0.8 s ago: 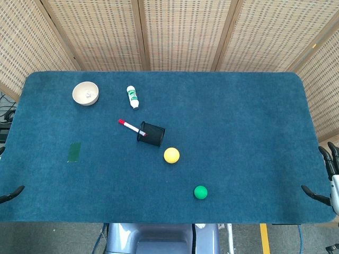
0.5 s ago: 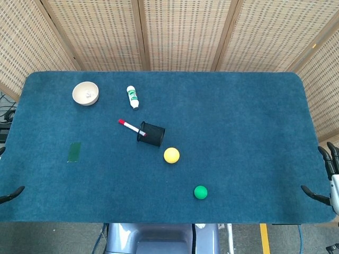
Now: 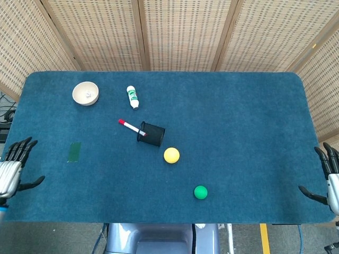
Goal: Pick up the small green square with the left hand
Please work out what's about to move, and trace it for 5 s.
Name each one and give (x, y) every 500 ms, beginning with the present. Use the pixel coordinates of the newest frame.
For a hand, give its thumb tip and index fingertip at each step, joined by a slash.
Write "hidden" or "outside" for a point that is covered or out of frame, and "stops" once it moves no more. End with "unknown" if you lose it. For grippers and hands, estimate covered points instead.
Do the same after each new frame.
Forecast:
left robot hand: (45, 177)/(37, 141) (64, 162)/(63, 140) (71, 162)/(70, 144) (74, 163)/(71, 146) (75, 163)/(72, 146) (75, 160)/(72, 143) (68, 151)/(69, 140) (68, 152)/(70, 148) (72, 158)/(73, 154) (74, 161)/(74, 154) (74, 161)/(74, 155)

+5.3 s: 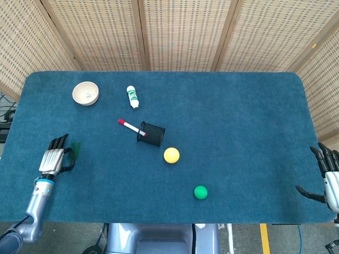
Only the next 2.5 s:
small green tape square: (74, 151) (74, 151) (73, 149) (71, 134) (58, 131) (42, 149)
left robot hand: (74, 160)/(73, 158) (74, 159)/(73, 157) (72, 155)/(71, 152) (67, 131)/(66, 129) (51, 129)/(42, 113) (35, 146)/(14, 107)

